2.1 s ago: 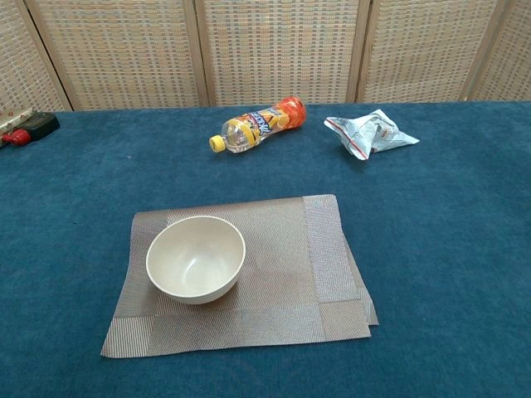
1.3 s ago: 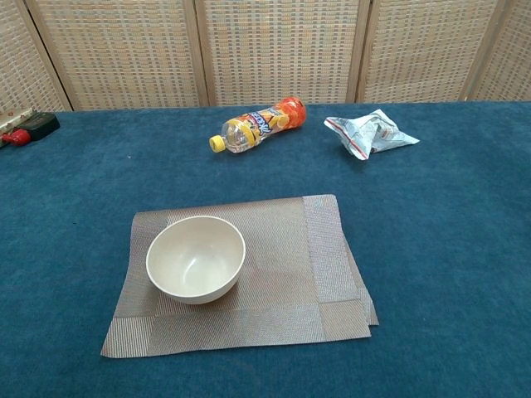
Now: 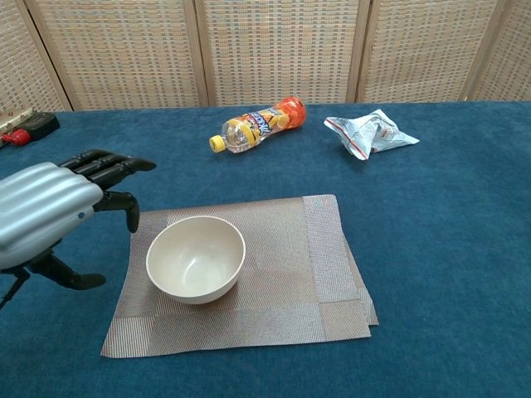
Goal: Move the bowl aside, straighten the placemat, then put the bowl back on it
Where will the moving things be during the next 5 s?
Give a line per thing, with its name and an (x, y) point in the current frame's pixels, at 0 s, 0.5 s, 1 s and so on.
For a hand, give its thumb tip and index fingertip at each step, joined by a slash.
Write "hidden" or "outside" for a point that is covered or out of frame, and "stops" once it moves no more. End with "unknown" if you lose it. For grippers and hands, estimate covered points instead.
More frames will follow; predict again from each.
cream bowl: (196, 260) (196, 260) (194, 250) (126, 221) (35, 187) hidden hidden (3, 241) stops
left robot hand: (103, 279)/(133, 230) (158, 300)/(182, 261) (158, 282)/(160, 271) (86, 254)/(92, 240) (0, 221)/(0, 206) outside outside outside outside (18, 308)/(82, 202) (75, 344)/(143, 241)

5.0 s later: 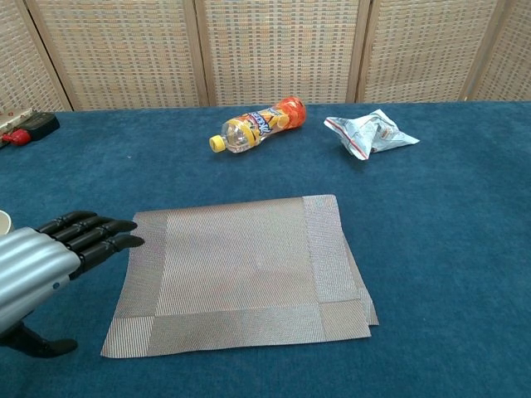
beige woven placemat: (241, 278) (241, 278) (241, 278) (244, 275) (245, 274) (248, 271) (248, 271) (245, 268) (239, 244) (241, 214) (244, 235)
left robot hand: (75, 344)/(143, 241) (101, 355)/(169, 261) (111, 352)/(173, 264) (119, 345)/(177, 266) (126, 343)/(165, 295) (138, 329)/(155, 314) (139, 309)/(147, 308) (135, 237)/(144, 236) (135, 125)/(143, 115) (130, 99)/(142, 74) (119, 131)/(145, 56)

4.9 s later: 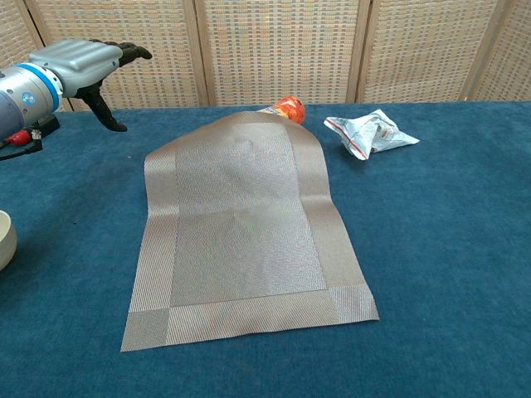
left robot hand: (124, 129)/(150, 56) (98, 143)/(126, 55) (14, 187)/(49, 83) outside outside outside outside outside outside outside outside
right robot hand: outside outside outside outside (410, 349)/(362, 238) (387, 338)/(346, 230) (377, 336)/(339, 228) (368, 332)/(330, 225) (360, 332)/(323, 226) (341, 315)/(310, 222) (348, 291)/(314, 218)

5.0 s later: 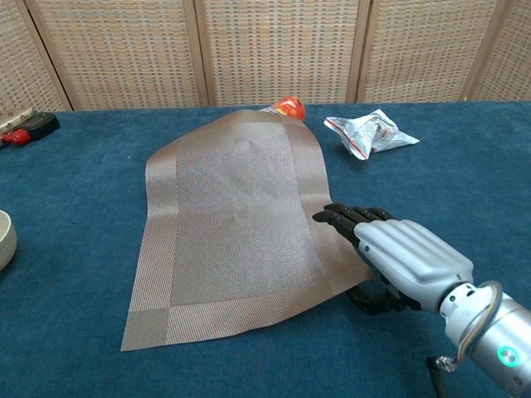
beige woven placemat: (241, 230) (240, 228) (241, 227) (260, 233) (331, 248) (406, 253) (422, 242) (423, 246) stops
left robot hand: outside outside outside outside outside outside outside outside (67, 180)/(112, 80) (180, 199)/(231, 119) (223, 228)/(276, 159)
right robot hand: (348, 291)/(314, 218) (345, 280)/(339, 262) (350, 281)/(353, 269) (388, 271)/(391, 259) (436, 260)/(439, 247) outside outside outside outside outside outside

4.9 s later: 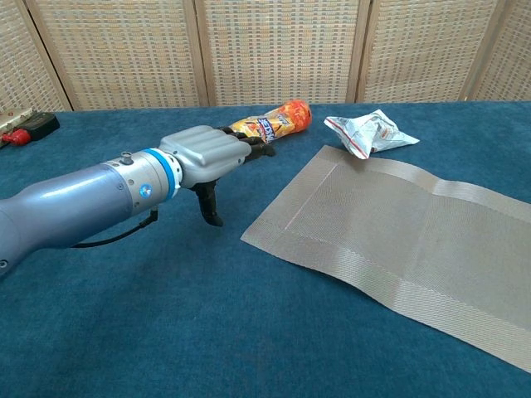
beige woven placemat: (423, 246) (423, 246) (423, 246) (426, 245) (426, 245) (416, 248) (382, 258) (362, 281) (348, 298) (340, 305) (338, 306)
left robot hand: (221, 224)/(273, 154) (233, 244)/(287, 176) (237, 246)/(296, 184) (270, 226)/(314, 182) (272, 223)/(297, 198) (261, 220)/(275, 207) (219, 242)/(236, 229) (197, 298)/(218, 285) (174, 346)/(202, 333) (153, 373)/(205, 347) (117, 368)/(238, 288)

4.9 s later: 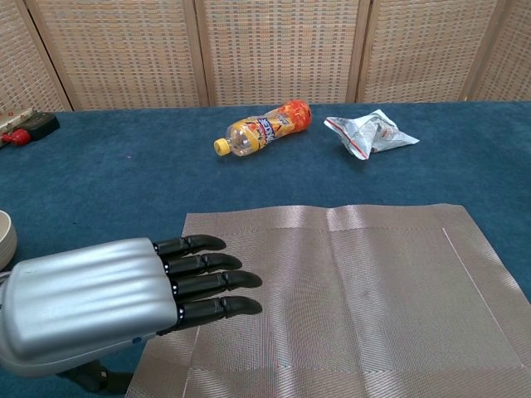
cream bowl: (3, 240) (3, 240) (3, 240) (3, 240) (5, 238) (7, 234) (39, 208) (162, 199) (307, 225) (340, 244) (335, 245)
left robot hand: (135, 381)/(260, 308) (46, 315)/(149, 204) (0, 269)/(41, 211) outside outside outside outside (141, 238)/(139, 223) (277, 259)/(282, 246) (303, 271)/(331, 238) (229, 233)/(283, 157)

